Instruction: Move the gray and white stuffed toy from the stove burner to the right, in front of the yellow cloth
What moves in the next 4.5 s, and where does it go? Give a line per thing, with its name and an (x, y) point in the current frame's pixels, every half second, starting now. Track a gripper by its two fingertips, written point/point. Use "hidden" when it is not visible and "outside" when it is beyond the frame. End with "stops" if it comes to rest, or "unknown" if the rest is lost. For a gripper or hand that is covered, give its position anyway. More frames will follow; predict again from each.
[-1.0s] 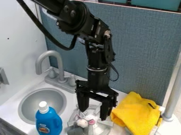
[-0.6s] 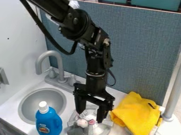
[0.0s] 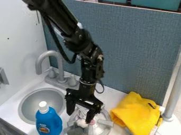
gray and white stuffed toy: (80, 128) (80, 128) (81, 129) (106, 120) (131, 129) hidden hidden hidden hidden hidden
black robot gripper: (70, 115)/(88, 123) (71, 118)/(87, 126) (76, 125)/(86, 130) (99, 116)/(110, 120) (124, 125)/(136, 130) outside outside outside (137, 134)/(159, 134) (139, 133)/(161, 134)

